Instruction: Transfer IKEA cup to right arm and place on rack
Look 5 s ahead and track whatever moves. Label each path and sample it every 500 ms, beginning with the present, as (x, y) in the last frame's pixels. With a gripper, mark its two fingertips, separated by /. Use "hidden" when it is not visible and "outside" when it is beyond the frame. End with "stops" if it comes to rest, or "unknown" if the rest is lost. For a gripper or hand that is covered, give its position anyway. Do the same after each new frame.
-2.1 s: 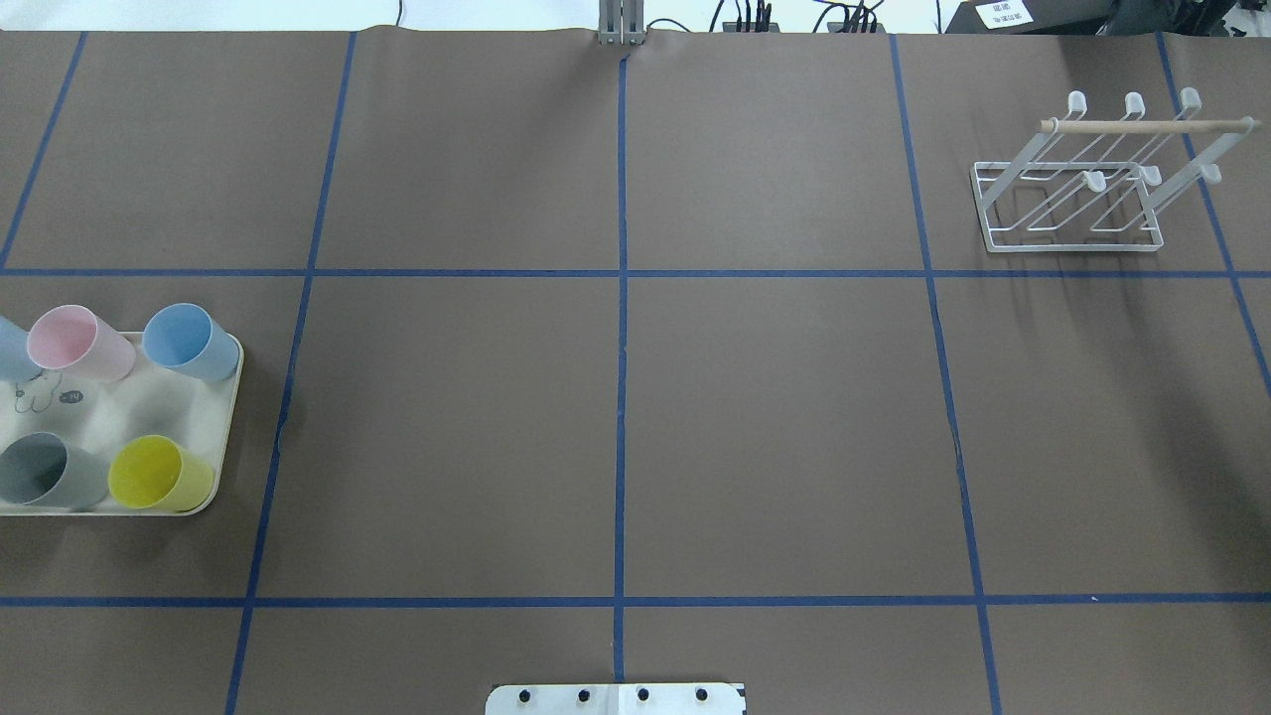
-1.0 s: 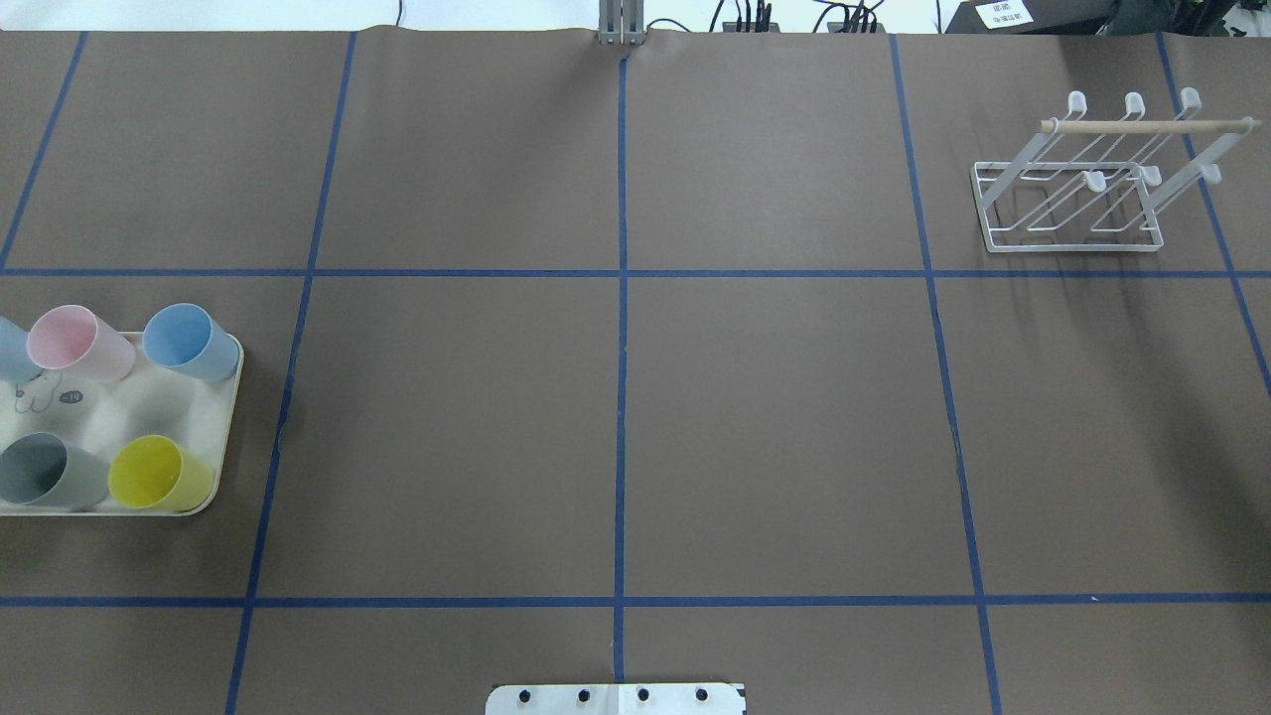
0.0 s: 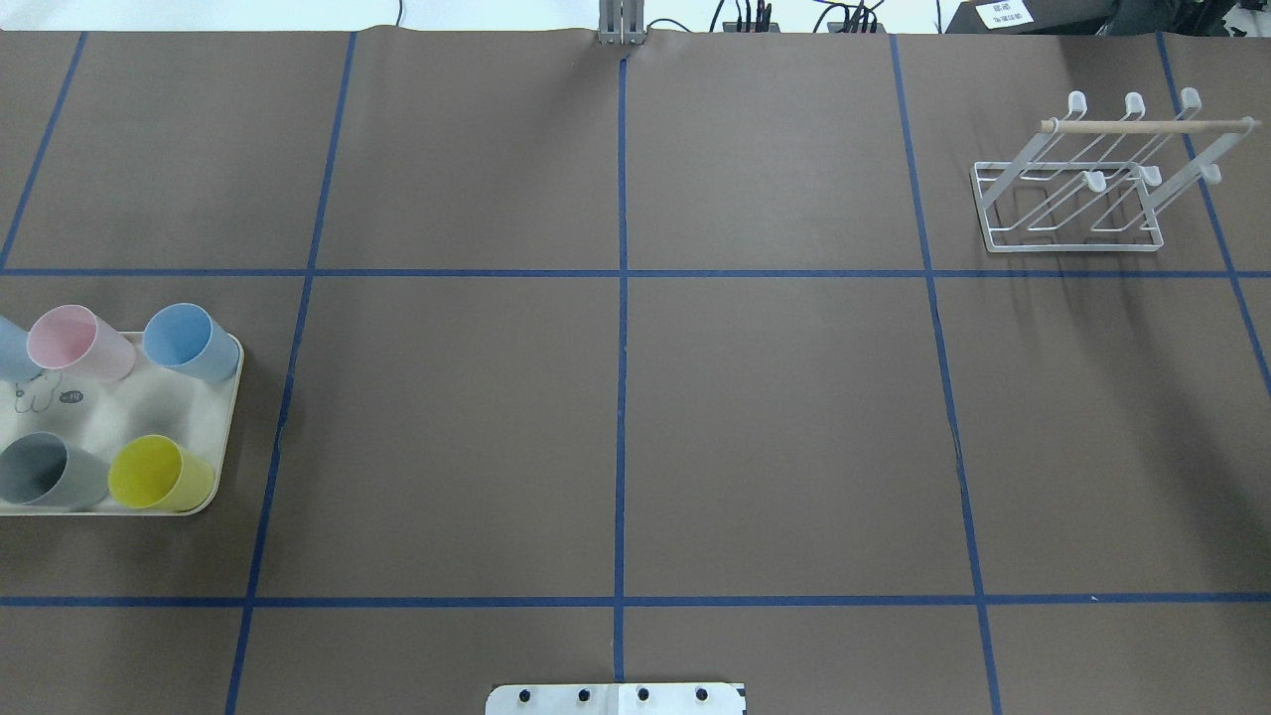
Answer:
white cup: hidden hidden hidden hidden hidden hidden hidden (65, 231) (275, 207) (433, 187) (486, 207)
robot's left gripper: outside outside outside outside outside outside outside (2, 252)/(5, 251) (236, 231)/(238, 229) (407, 227)/(408, 224) (509, 275)/(509, 271)
robot's right gripper: outside (1243, 273)/outside (1236, 274)/outside (1235, 274)/outside (1234, 272)/outside (1228, 268)/outside (1186, 246)/(1253, 242) (1084, 205)/(1144, 208) (992, 160)/(1039, 193) (920, 164)/(949, 215) (847, 189)/(858, 251)

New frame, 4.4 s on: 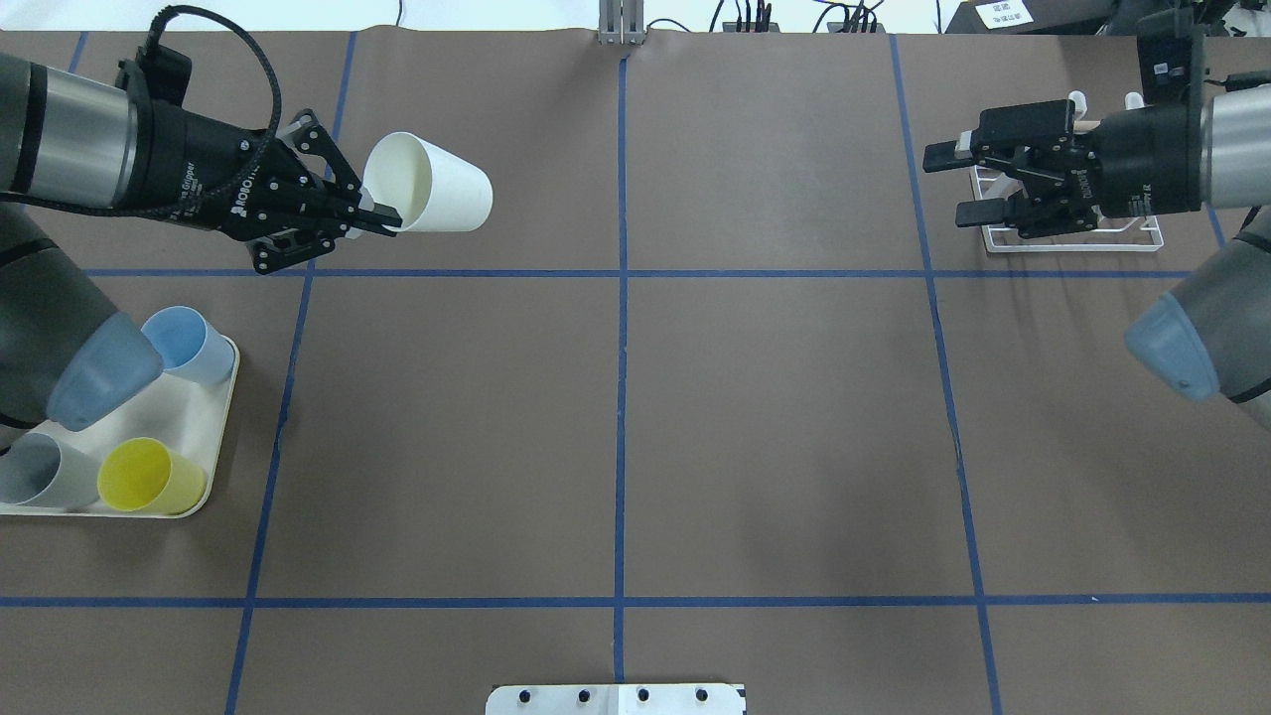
white cup: (427, 185) (479, 205) (532, 224) (560, 233) (565, 229) (593, 246) (607, 257) (611, 266) (610, 270) (633, 259) (728, 200)
robot's left gripper: (395, 226)/(396, 223) (496, 266)/(497, 263) (542, 298)/(543, 294) (509, 282)/(509, 277) (534, 295)/(533, 291) (561, 314)/(560, 309) (569, 323)/(569, 319) (575, 332)/(574, 327) (576, 341)/(575, 328) (552, 381)/(536, 260) (472, 317)/(452, 185)
robot's right gripper: (928, 161)/(959, 211) (856, 188)/(869, 248) (754, 208)/(764, 275) (693, 244)/(692, 311) (663, 231)/(658, 304) (653, 221)/(647, 297) (647, 226)/(642, 301) (641, 232)/(637, 299) (639, 239)/(634, 293) (645, 236)/(639, 289) (740, 183)/(733, 233)

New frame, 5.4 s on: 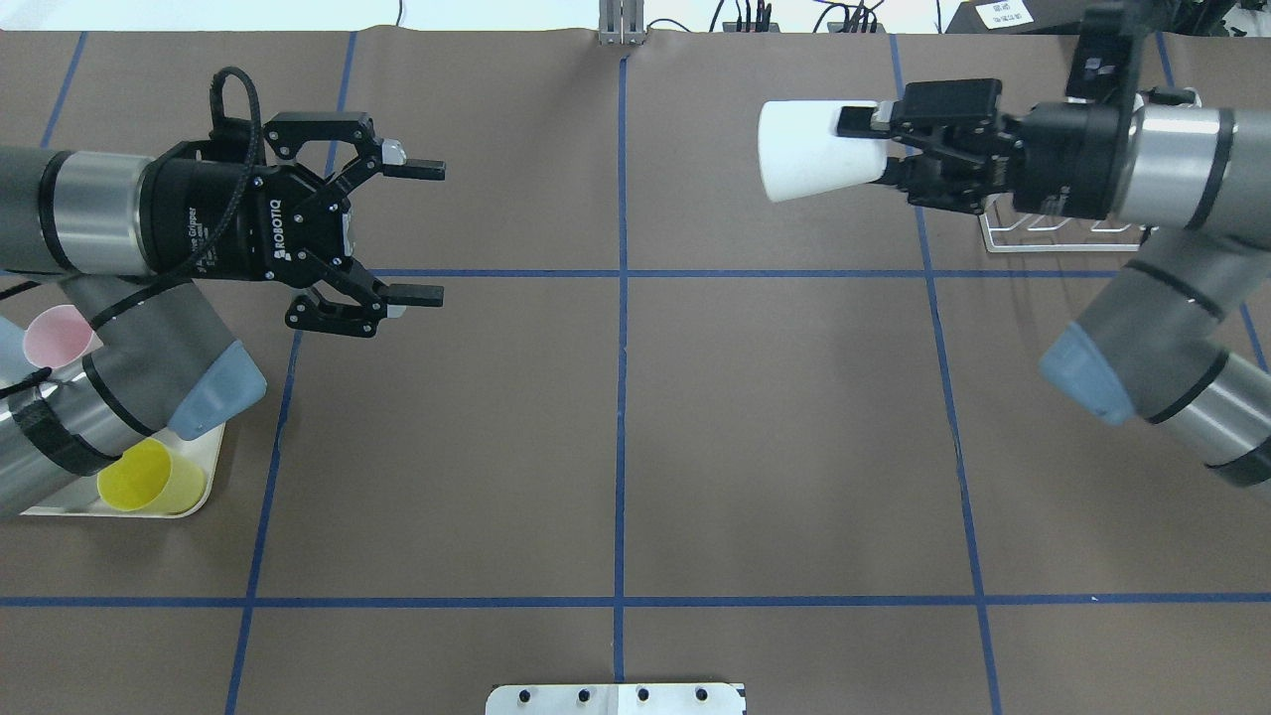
white cup: (822, 149) (1033, 133) (1109, 125) (1147, 161) (1150, 179) (1139, 181) (1128, 182) (1110, 192) (1090, 201) (1075, 206) (1074, 207)
robot's left gripper: (441, 283)/(447, 175) (347, 219)/(370, 143) (234, 169)/(268, 110) (135, 156)/(182, 115) (67, 148)/(124, 118) (59, 153)/(117, 124) (56, 158)/(113, 129) (55, 159)/(113, 130) (55, 159)/(112, 130) (45, 157)/(105, 135) outside
robot's right gripper: (855, 121)/(866, 161) (1044, 115)/(1071, 139) (1129, 109)/(1171, 126) (1156, 147)/(1210, 152) (1136, 166)/(1189, 169) (1125, 166)/(1177, 168) (1116, 167)/(1168, 169) (1101, 174)/(1151, 176) (1079, 187)/(1130, 186) (1072, 183)/(1141, 180) (1063, 169)/(1133, 166)

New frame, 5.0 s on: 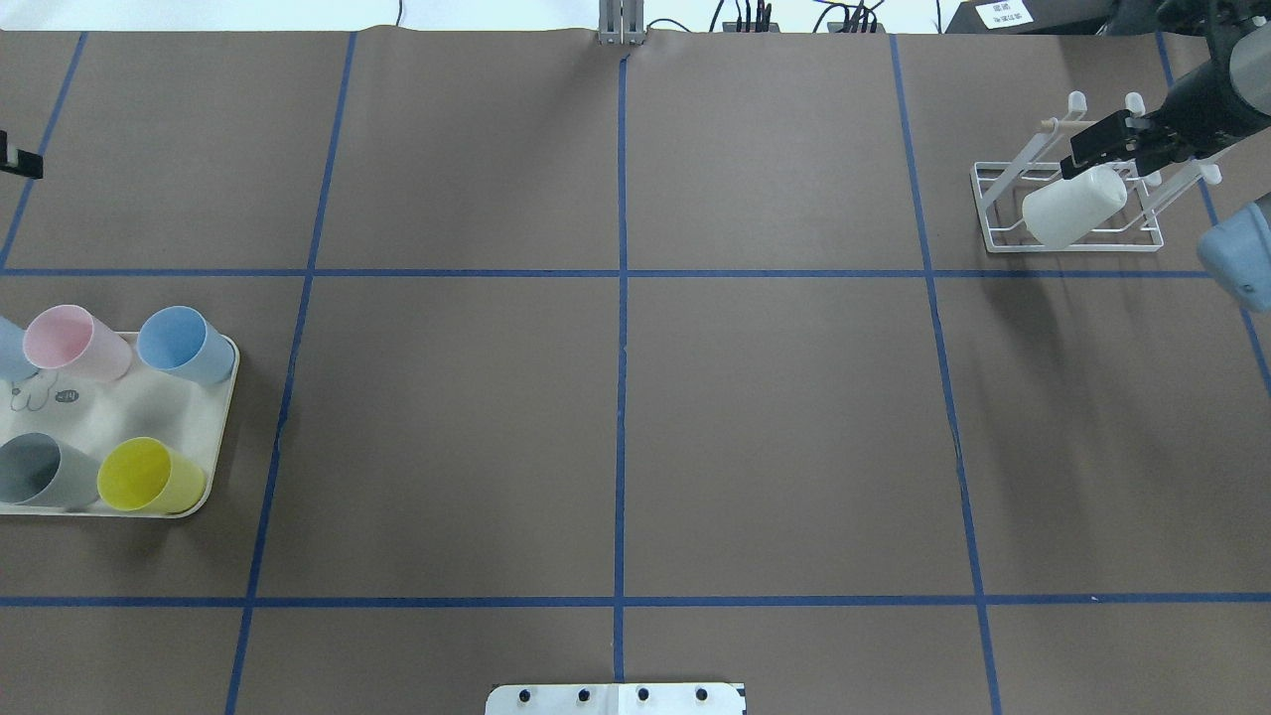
light blue cup: (6, 352) (6, 352) (6, 352) (6, 352) (6, 352) (6, 352) (2, 344) (0, 340) (0, 232) (95, 232) (226, 237)
robot's left gripper: outside outside outside outside outside outside outside outside outside (7, 231)/(8, 231) (236, 272)/(237, 271)
robot's right gripper: (1063, 169)/(1133, 166) (1051, 165)/(1121, 165) (1034, 185)/(1104, 186) (1020, 196)/(1089, 198) (1016, 201)/(1085, 202) (1014, 203)/(1083, 204) (1013, 204)/(1082, 205) (1009, 202)/(1078, 203) (998, 198)/(1067, 197) (958, 178)/(1028, 185) (885, 184)/(955, 197)

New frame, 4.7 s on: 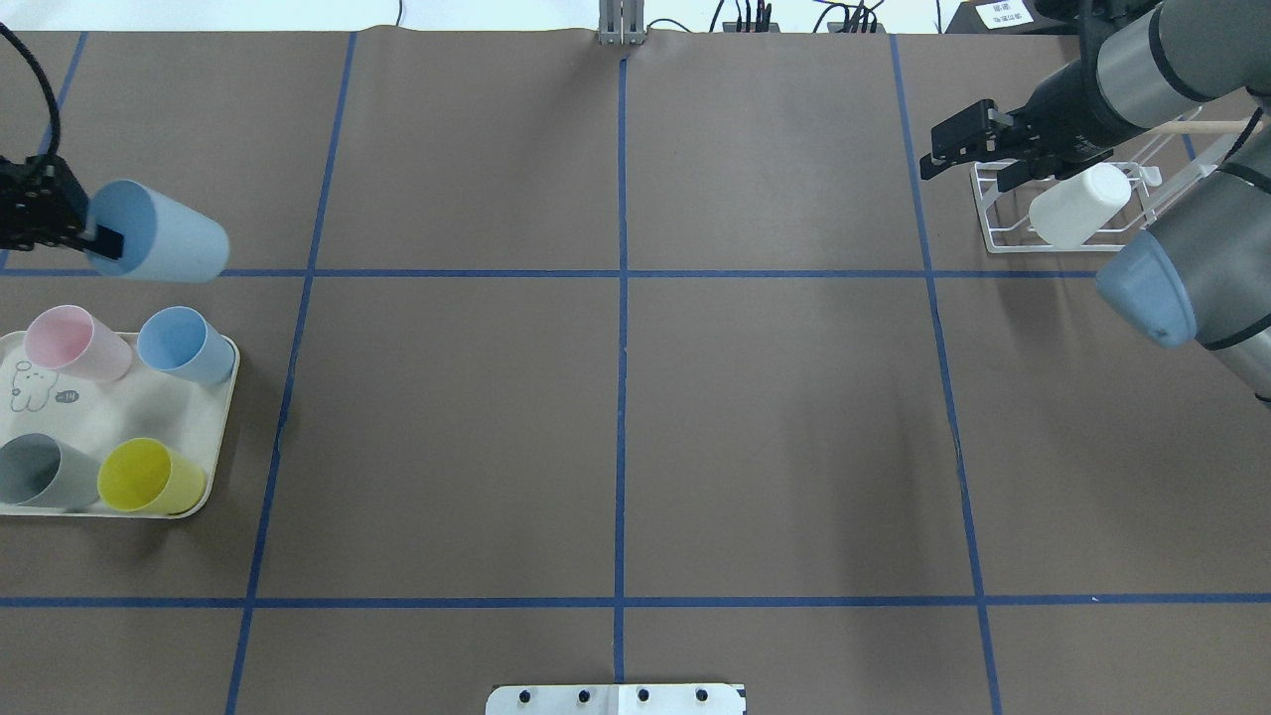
light blue cup: (157, 232) (280, 241) (403, 249) (526, 258) (547, 270) (562, 283) (575, 294) (578, 294) (574, 294) (578, 291) (599, 262)
robot's left gripper: (120, 250)/(122, 249) (335, 298)/(336, 297) (497, 298)/(497, 297) (507, 305)/(507, 302) (533, 339)/(532, 336) (542, 355)/(541, 352) (566, 353)/(565, 350) (568, 353)/(567, 350) (566, 353)/(565, 349) (550, 381)/(514, 272) (434, 309)/(393, 205)
robot's right gripper: (927, 172)/(997, 183) (834, 191)/(903, 211) (774, 182)/(825, 226) (733, 192)/(765, 246) (648, 237)/(666, 291) (639, 238)/(637, 308) (630, 246)/(626, 319) (623, 253)/(621, 321) (612, 263)/(612, 316) (616, 261)/(615, 314) (693, 199)/(693, 251)

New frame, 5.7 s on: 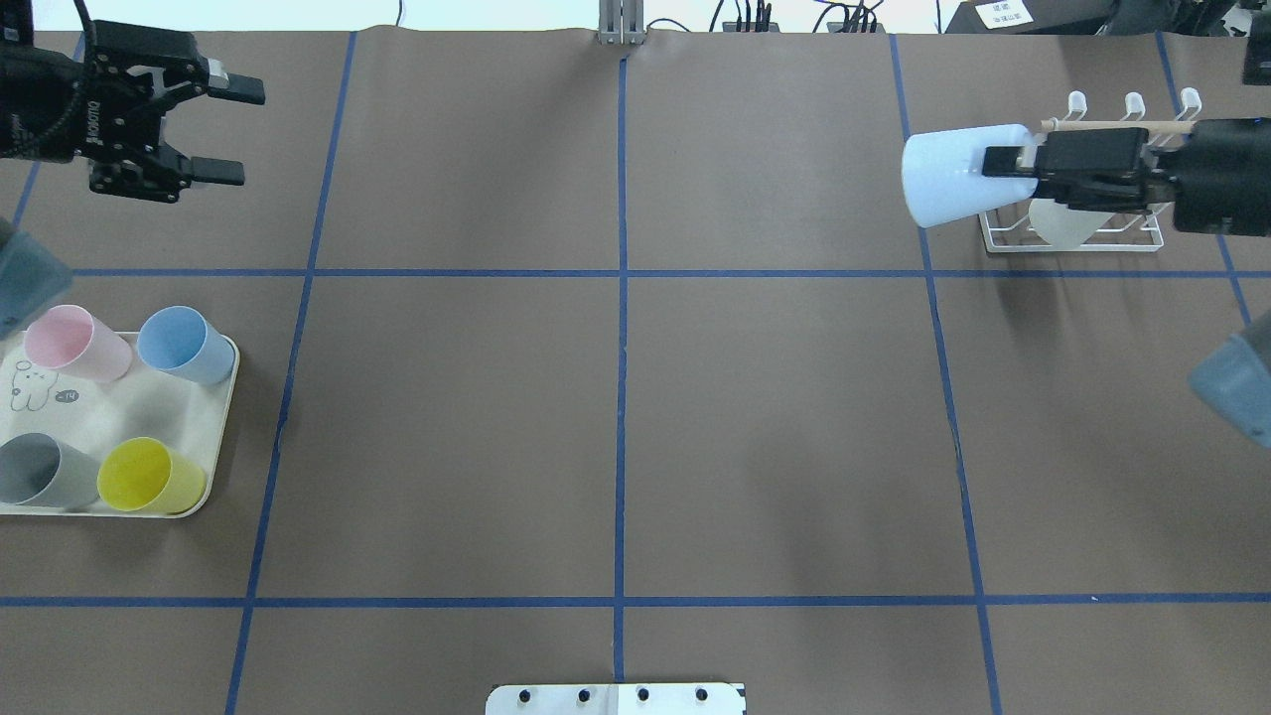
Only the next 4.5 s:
light blue cup: (969, 173) (1141, 133) (1212, 140) (1221, 160) (1203, 164) (1194, 169) (1186, 173) (1176, 173) (1155, 188) (1141, 202)
robot's left gripper: (247, 173)/(265, 100) (150, 139)/(183, 89) (77, 140)/(117, 105) (63, 143)/(104, 109) (62, 145)/(104, 111) (62, 145)/(104, 112) (60, 149)/(102, 116) (58, 156)/(100, 122) (48, 179)/(91, 147) outside/(53, 197)
robot's right gripper: (969, 164)/(986, 184) (1145, 122)/(1181, 129) (1212, 134)/(1265, 131) (1218, 149)/outside (1197, 148)/(1253, 145) (1179, 160)/(1234, 157) (1170, 162)/(1225, 160) (1160, 157)/(1213, 154) (1145, 168)/(1199, 165) (1127, 171)/(1201, 167)

